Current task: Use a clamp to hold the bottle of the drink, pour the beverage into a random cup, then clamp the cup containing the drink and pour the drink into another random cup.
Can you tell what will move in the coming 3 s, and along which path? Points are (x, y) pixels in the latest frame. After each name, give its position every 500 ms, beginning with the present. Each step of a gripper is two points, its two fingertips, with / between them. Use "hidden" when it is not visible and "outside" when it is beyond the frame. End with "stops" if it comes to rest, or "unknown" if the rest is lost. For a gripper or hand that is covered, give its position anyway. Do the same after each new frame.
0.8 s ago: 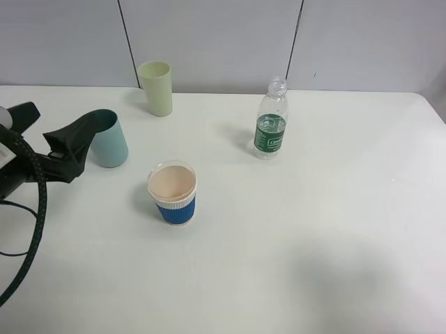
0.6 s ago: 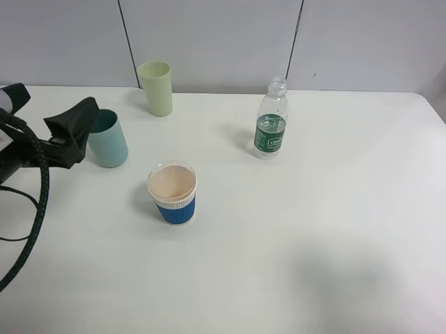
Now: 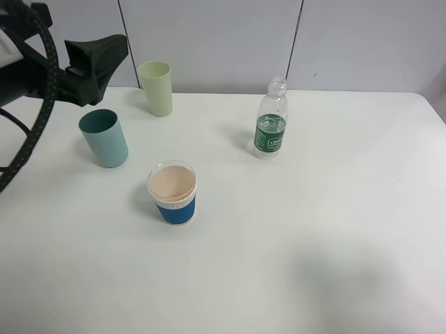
black robot gripper: (127, 40)/(49, 9) (106, 77)/(37, 44) outside outside outside outside outside

